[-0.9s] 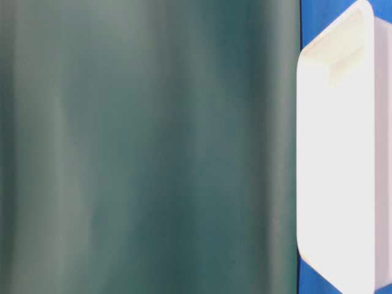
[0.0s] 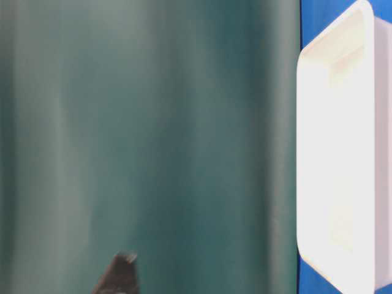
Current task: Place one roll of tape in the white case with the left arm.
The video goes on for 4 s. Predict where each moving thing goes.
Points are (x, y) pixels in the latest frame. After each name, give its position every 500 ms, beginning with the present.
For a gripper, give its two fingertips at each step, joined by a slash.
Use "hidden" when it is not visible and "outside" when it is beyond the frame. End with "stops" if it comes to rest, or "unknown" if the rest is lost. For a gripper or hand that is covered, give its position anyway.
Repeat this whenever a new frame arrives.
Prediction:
red tape roll: hidden hidden hidden hidden hidden hidden (323, 169) (352, 167) (352, 167)
black robot gripper: outside (310, 195)/(287, 168) outside outside outside outside (338, 165)/(333, 166) (334, 172)/(326, 169) (251, 196)/(240, 190)

